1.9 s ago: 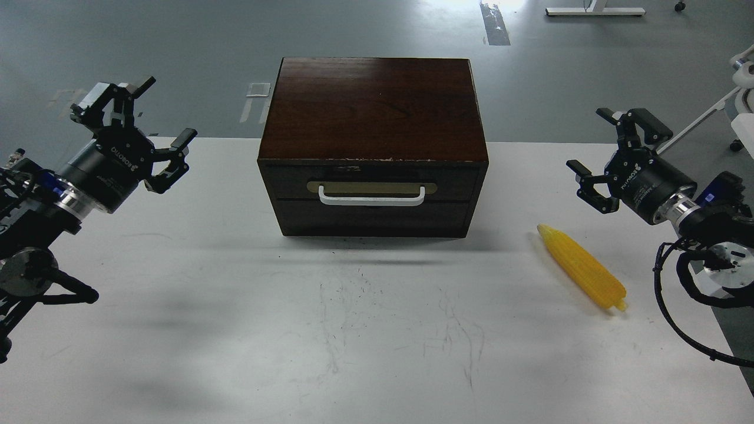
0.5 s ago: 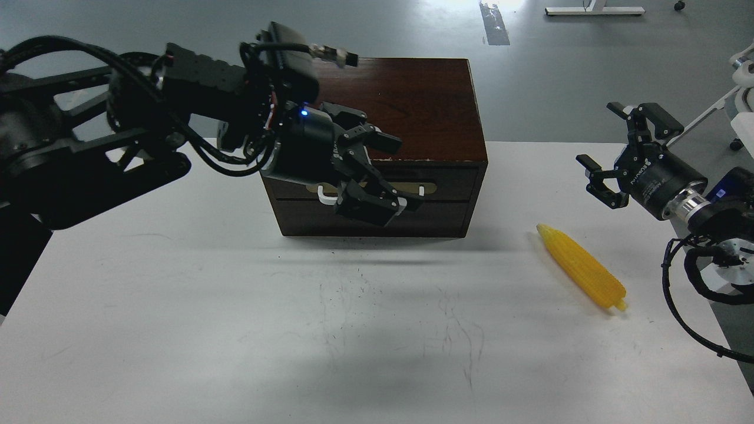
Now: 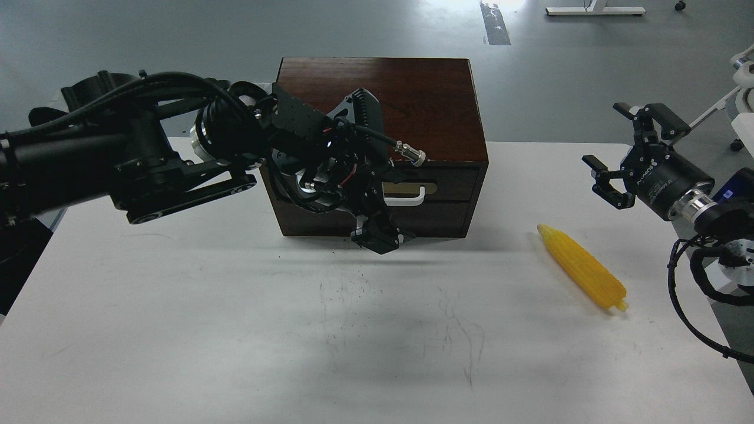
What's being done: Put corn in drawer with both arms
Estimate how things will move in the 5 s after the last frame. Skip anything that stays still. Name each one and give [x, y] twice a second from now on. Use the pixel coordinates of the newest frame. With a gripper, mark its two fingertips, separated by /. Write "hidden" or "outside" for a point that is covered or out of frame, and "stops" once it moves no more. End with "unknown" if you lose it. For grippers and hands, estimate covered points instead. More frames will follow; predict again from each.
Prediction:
dark wooden drawer with white handle: [372, 184] [372, 184] [372, 184] [372, 184] [373, 188] [373, 204] [372, 213] stops
robot's left gripper: [408, 231]/[399, 177] [393, 238]/[384, 187] [389, 239]/[380, 189] [384, 241]/[374, 192] [388, 256]/[380, 206] [402, 299]/[400, 243] [402, 317]/[402, 259] [461, 173]/[435, 166] [229, 37]/[259, 96] [160, 82]/[197, 130] [167, 84]/[204, 132]
robot's right gripper: [618, 107]/[588, 155] [623, 106]/[592, 154] [624, 107]/[593, 155] [629, 106]/[598, 154] [633, 106]/[602, 154] [634, 107]/[602, 155] [632, 110]/[601, 158] [639, 110]/[607, 158] [636, 112]/[606, 160] [612, 131]/[604, 176] [607, 212]/[641, 217]

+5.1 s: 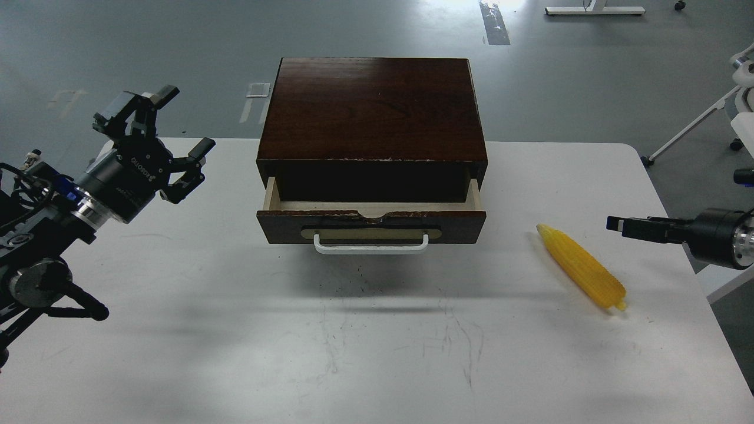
yellow corn cob: [582, 267] [582, 244] [582, 212] [577, 158] [439, 78] [355, 152] [360, 179] [367, 186] [377, 180] hidden hidden
robot's left gripper: [167, 84]/[205, 132] [167, 82]/[205, 130] [166, 81]/[204, 129] [162, 76]/[201, 125] [157, 70]/[198, 120] [148, 62]/[190, 112] stops
robot's right gripper: [608, 223]/[644, 224] [580, 258]/[612, 253] [590, 270]/[590, 270] [586, 163]/[586, 163] [467, 66]/[467, 66] [376, 149]/[376, 149] [385, 177]/[385, 176] [389, 198]/[392, 173] [389, 200]/[394, 165] [354, 124]/[381, 83] [482, 28]/[497, 61]

